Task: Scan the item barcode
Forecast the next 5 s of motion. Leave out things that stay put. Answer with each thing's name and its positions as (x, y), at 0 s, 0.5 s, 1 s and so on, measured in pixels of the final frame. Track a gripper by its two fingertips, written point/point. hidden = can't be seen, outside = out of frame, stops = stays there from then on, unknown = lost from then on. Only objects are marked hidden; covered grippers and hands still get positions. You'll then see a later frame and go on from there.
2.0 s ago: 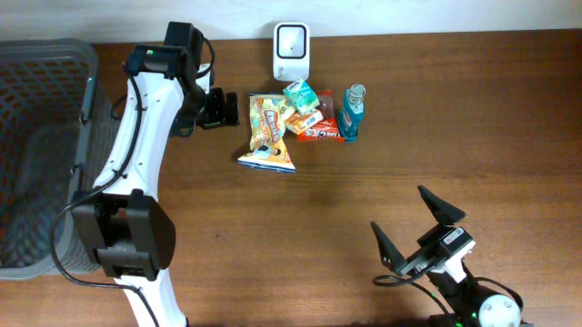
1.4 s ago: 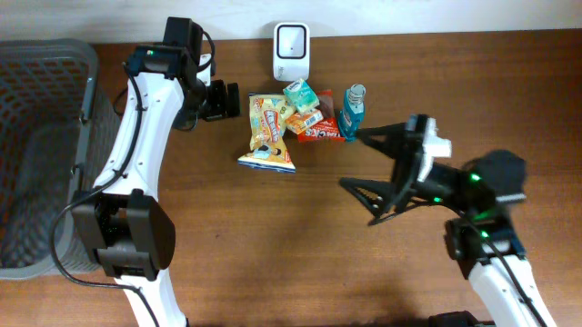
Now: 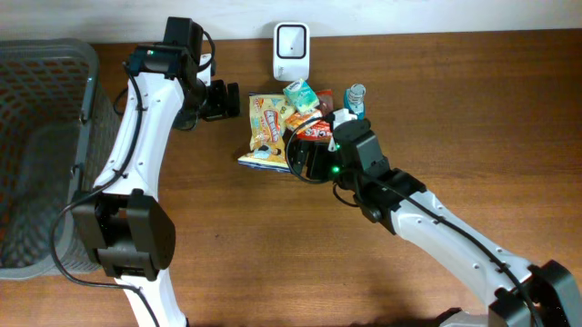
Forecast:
yellow snack bag: (268, 133) (271, 147) (273, 161) (275, 173) (278, 180) (280, 186) (280, 190) (279, 195) (279, 197) stops
teal tissue pack: (301, 95) (301, 97) (301, 99) (301, 100) (301, 99) (302, 98) (305, 98) (308, 98) (303, 103) (273, 127) (261, 137)
orange tissue pack: (305, 120) (308, 122) (310, 124) (313, 125) hidden hidden hidden (308, 133) (307, 133) (301, 137) (296, 140)
red snack bag: (319, 118) (319, 117) (318, 117) (317, 117) (318, 120) (318, 123) (317, 126) (316, 128) (314, 129) (305, 130) (301, 130)
blue mouthwash bottle: (352, 113) (352, 112) (353, 111) (353, 111) (353, 111) (354, 111) (357, 112) (361, 114) (389, 110) stops
robot's right gripper: (287, 147)/(323, 150) (275, 146)/(302, 152) (282, 161)/(282, 161) (295, 197)/(295, 197) (301, 138)/(338, 140) (310, 114)/(339, 115) (311, 114)/(341, 117) (295, 130)/(325, 131) (304, 87)/(330, 89) (270, 118)/(297, 114) (280, 135)/(308, 137)

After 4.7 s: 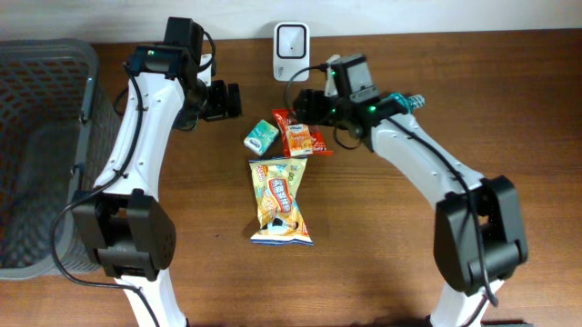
orange tissue pack: (299, 139) (294, 140) (292, 140) (279, 141) stops
blue mouthwash bottle: (389, 110) (389, 110) (389, 110) (389, 110) (378, 111) (379, 119) (384, 128) (392, 125) (395, 126) (395, 127) (349, 81)
robot's right gripper: (294, 106)/(322, 109) (275, 137)/(303, 138) (304, 117)/(330, 122) (262, 131)/(286, 132) (346, 101)/(367, 117) (378, 102)/(393, 123) (374, 123)/(406, 128) (380, 116)/(411, 130) (385, 116)/(410, 127) (388, 121)/(412, 127) (324, 83)/(349, 82)

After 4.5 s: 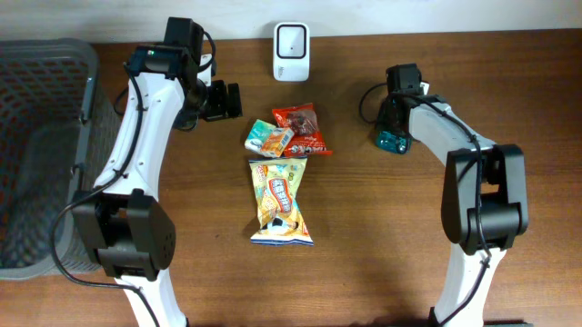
blue mouthwash bottle: (395, 127) (345, 78) (298, 33) (286, 42) (293, 31) (298, 16) (299, 32) (437, 75) (538, 133) (574, 174) (573, 174)
robot's right gripper: (388, 121)/(412, 127) (316, 75)/(342, 74) (287, 46)/(311, 44) (277, 57)/(298, 53) (285, 46)/(307, 43) (285, 30)/(307, 28) (284, 44)/(304, 42) (438, 46)/(459, 54) (573, 141)/outside outside (443, 63)/(480, 87)

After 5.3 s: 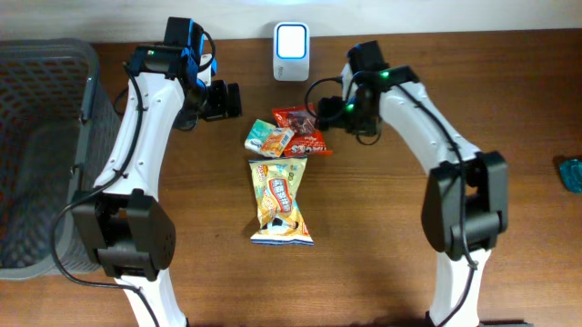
red snack bag: (301, 130) (301, 131) (309, 131) (311, 103) (304, 80) (294, 60) (284, 40) (405, 52) (552, 121) (577, 142) (579, 141)
robot's right gripper: (318, 124)/(350, 128) (300, 135)/(318, 132) (322, 134)/(322, 134) (317, 106)/(317, 106) (299, 116)/(299, 116) (316, 62)/(317, 62) (292, 46)/(293, 46) (417, 57)/(417, 57) (574, 119)/(574, 119) (571, 125)/outside (384, 79)/(424, 98)

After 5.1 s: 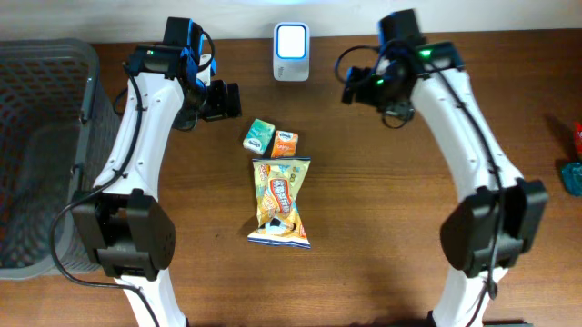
orange tissue pack: (285, 145) (285, 145) (297, 144) (308, 143) (323, 145) (340, 150) (344, 151) (344, 151) (340, 154) (318, 143) (336, 153)
robot's right gripper: (346, 97)/(387, 109) (288, 133)/(320, 136) (279, 139)/(309, 144) (289, 143)/(290, 143) (320, 131)/(320, 131) (337, 140)/(340, 141) (333, 140)/(366, 141) (327, 144)/(343, 143) (335, 146)/(335, 146) (316, 134)/(316, 134) (360, 147)/(375, 153)

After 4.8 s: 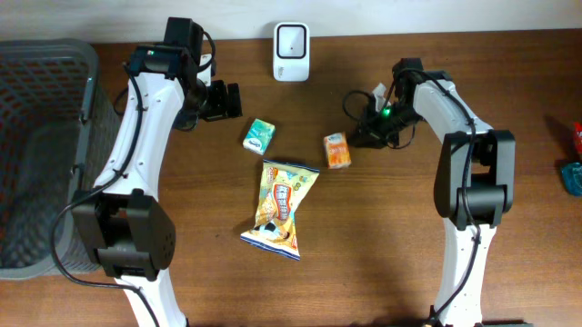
orange tissue pack: (337, 151) (334, 155) (339, 138) (345, 116) (318, 109) (309, 103) (312, 97) hidden hidden (445, 18) (555, 118)
robot's right gripper: (348, 140)/(353, 143) (326, 143)/(359, 142) (336, 155)/(343, 154) (349, 119)/(349, 119) (321, 112)/(321, 112) (314, 106)/(314, 106) (322, 89)/(322, 89) (309, 28)/(310, 27) (294, 38)/(294, 38) (441, 24)/(442, 24) (549, 125)/(549, 125)

